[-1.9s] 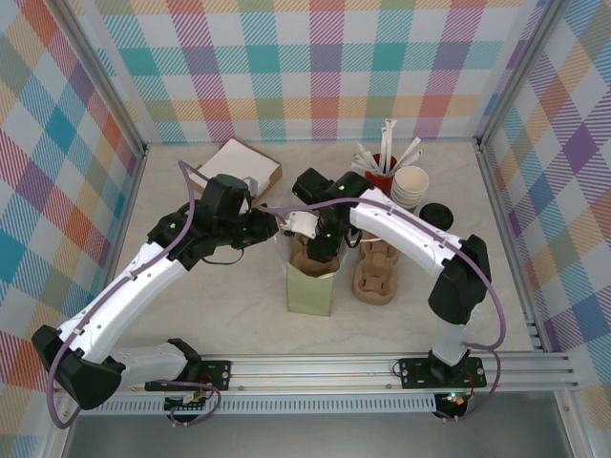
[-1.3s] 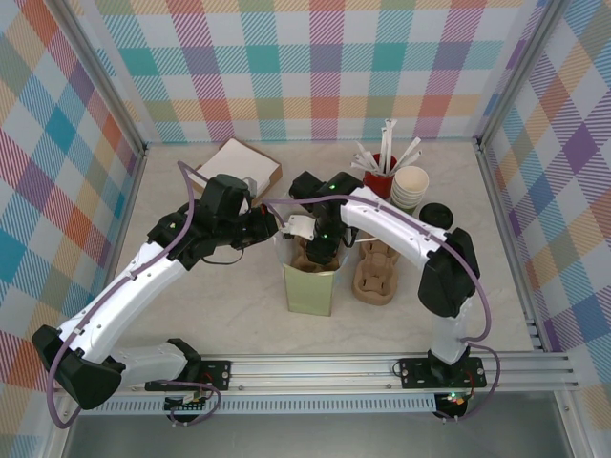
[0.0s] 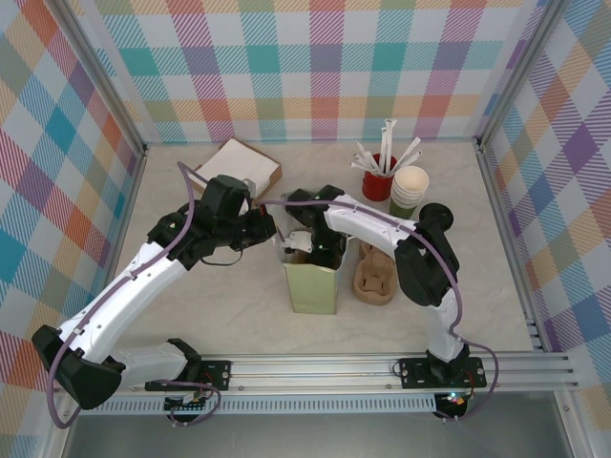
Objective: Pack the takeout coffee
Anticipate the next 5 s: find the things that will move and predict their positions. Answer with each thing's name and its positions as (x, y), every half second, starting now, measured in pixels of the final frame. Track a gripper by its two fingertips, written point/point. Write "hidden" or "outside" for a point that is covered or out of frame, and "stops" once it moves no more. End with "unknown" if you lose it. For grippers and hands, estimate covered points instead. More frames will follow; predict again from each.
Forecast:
paper bag with white handles: (311, 251) (312, 250) (309, 251) (302, 250) (300, 249) (300, 249) (300, 249) (301, 249) (303, 249) (301, 243) (298, 236)
brown pulp cup carrier: (312, 264) (314, 264) (310, 262) (306, 261) (305, 260) (305, 260) (305, 260) (305, 261) (306, 262) (303, 257) (300, 251)
robot's left gripper: (274, 227)/(274, 227) (276, 225)/(276, 225) (277, 224)/(277, 224) (277, 224)/(278, 224) (266, 217)/(282, 212) (248, 187)/(273, 185) (273, 166)/(299, 180) (292, 177)/(309, 198) (296, 191)/(298, 192) (268, 187)/(268, 187) (254, 183)/(268, 192)
robot's right gripper: (321, 274)/(324, 264) (318, 273)/(325, 255) (307, 257)/(315, 237) (310, 214)/(326, 193) (340, 200)/(374, 176) (382, 214)/(423, 198) (414, 232)/(455, 228) (407, 233)/(446, 230) (407, 231)/(445, 230) (434, 219)/(470, 228) (430, 222)/(463, 232)

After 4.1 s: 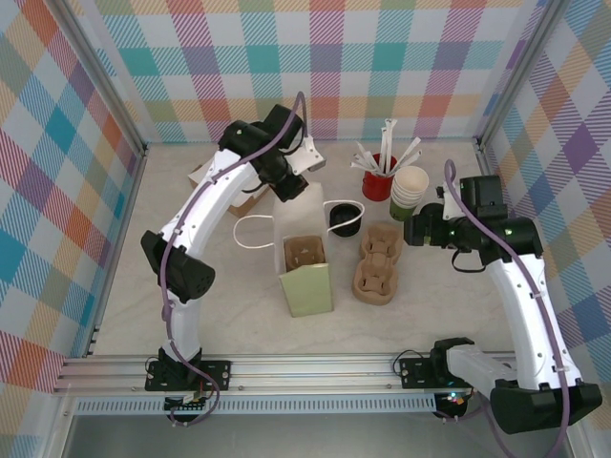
paper bag with white handles: (304, 249) (301, 242) (297, 235) (295, 229) stops
brown pulp cup carrier: (306, 262) (303, 256) (299, 250) (296, 245) stops
green coffee cup with black lid: (433, 223) (433, 223) (433, 223) (433, 223) (434, 224) (435, 229) (437, 233) (438, 249) (436, 258) (436, 259) (438, 253)
robot's left gripper: (295, 190)/(295, 191) (263, 188)/(263, 188) (250, 176)/(268, 187) (211, 180)/(244, 184) (202, 213)/(234, 209) (201, 214)/(234, 209) stops
robot's right gripper: (410, 229)/(448, 230) (435, 219)/(471, 228) (429, 222)/(462, 232) (421, 225)/(454, 233) (419, 220)/(451, 227) (416, 215)/(448, 221) (419, 221)/(447, 224) (421, 248)/(450, 252) (419, 258)/(453, 264) (420, 265)/(452, 269) (423, 260)/(453, 264)

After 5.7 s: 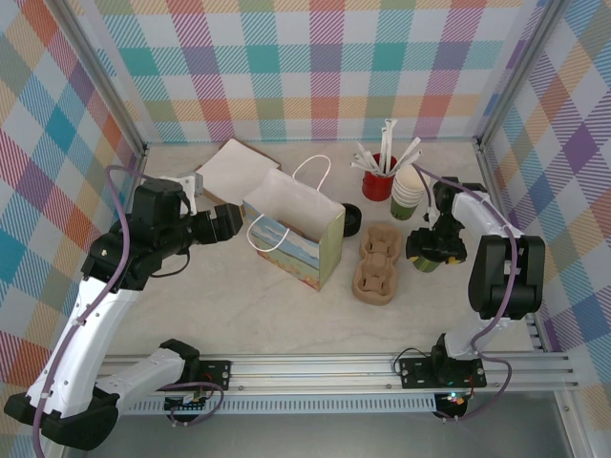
paper bag with white handles: (295, 229) (295, 229) (295, 229) (295, 229) (298, 230) (304, 231) (306, 235) (306, 240) (305, 245) stops
brown pulp cup carrier: (296, 245) (296, 245) (296, 245) (296, 245) (298, 246) (303, 248) (304, 250) (301, 253) stops
green coffee cup with black lid: (430, 252) (432, 247) (434, 242) (417, 220) (378, 202) (321, 203) (302, 217) (298, 228) (296, 237) (304, 241) (311, 246)
robot's left gripper: (203, 218)/(236, 213) (203, 218)/(236, 213) (204, 219)/(237, 214) (222, 210)/(254, 204) (241, 201)/(263, 199) (255, 201)/(266, 200) (263, 203)/(266, 203) (259, 210)/(260, 210) (262, 211)/(262, 211) (263, 212)/(263, 212) (263, 217)/(263, 217)
robot's right gripper: (414, 259)/(445, 262) (414, 257)/(447, 260) (418, 255)/(447, 256) (407, 221)/(439, 217) (350, 197)/(381, 182) (307, 214)/(335, 196) (296, 227)/(322, 208) (291, 238)/(317, 219) (288, 251)/(314, 232) (301, 251)/(326, 232) (307, 261)/(330, 241)

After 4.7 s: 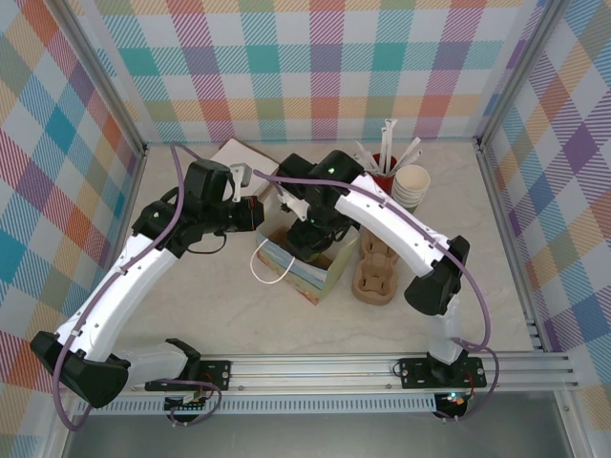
green coffee cup with black lid: (307, 243) (313, 248) (314, 250) (317, 251) (318, 252) (319, 254) stops
robot's left gripper: (263, 212)/(263, 212) (262, 218)/(263, 218) (262, 218)/(264, 218) (256, 218)/(266, 217) stops
robot's right gripper: (303, 255)/(327, 235) (311, 264)/(334, 244) (315, 267)/(336, 247) (317, 270)/(336, 250) (318, 271)/(337, 250) (319, 275)/(337, 255) (319, 279)/(337, 260) stops

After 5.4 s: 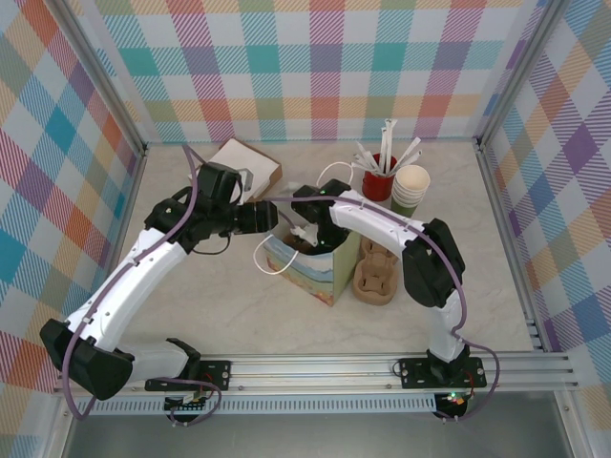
robot's left gripper: (247, 218)/(272, 216) (223, 211)/(259, 206) (213, 218)/(249, 214) (212, 223)/(248, 219) (210, 223)/(246, 219) (204, 223)/(240, 218) (194, 222)/(232, 217) stops
robot's right gripper: (320, 279)/(339, 260) (311, 270)/(335, 249) (307, 255)/(333, 234) (307, 233)/(335, 211) (328, 206)/(360, 188) (371, 183)/(403, 175) (389, 169)/(421, 161) (373, 166)/(396, 157) (365, 155)/(381, 147) (364, 156)/(375, 151) (373, 154)/(383, 149)

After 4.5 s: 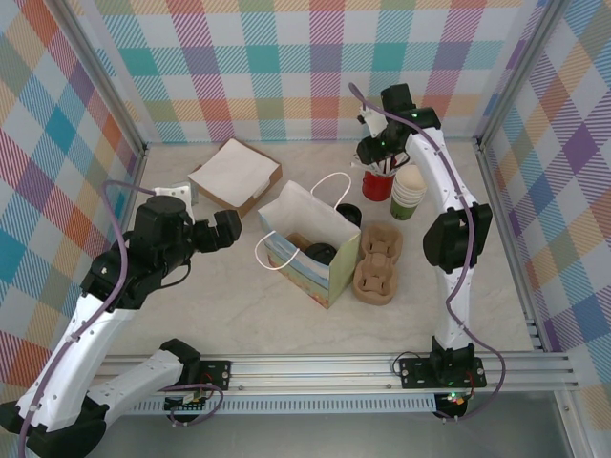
white wrapped straw: (395, 164) (394, 164) (393, 164) (393, 163) (394, 162) (397, 159) (393, 149) (374, 157) (346, 184) (310, 214) (301, 226)
robot's right gripper: (364, 156)/(375, 151) (373, 154)/(383, 149) (384, 145)/(388, 143) (395, 152)/(396, 151) (406, 143)/(407, 143) (412, 131)/(412, 131) (414, 126)/(415, 126) (417, 134)/(418, 133) (388, 166)/(389, 166) (329, 193)/(329, 193) (301, 207)/(302, 206)

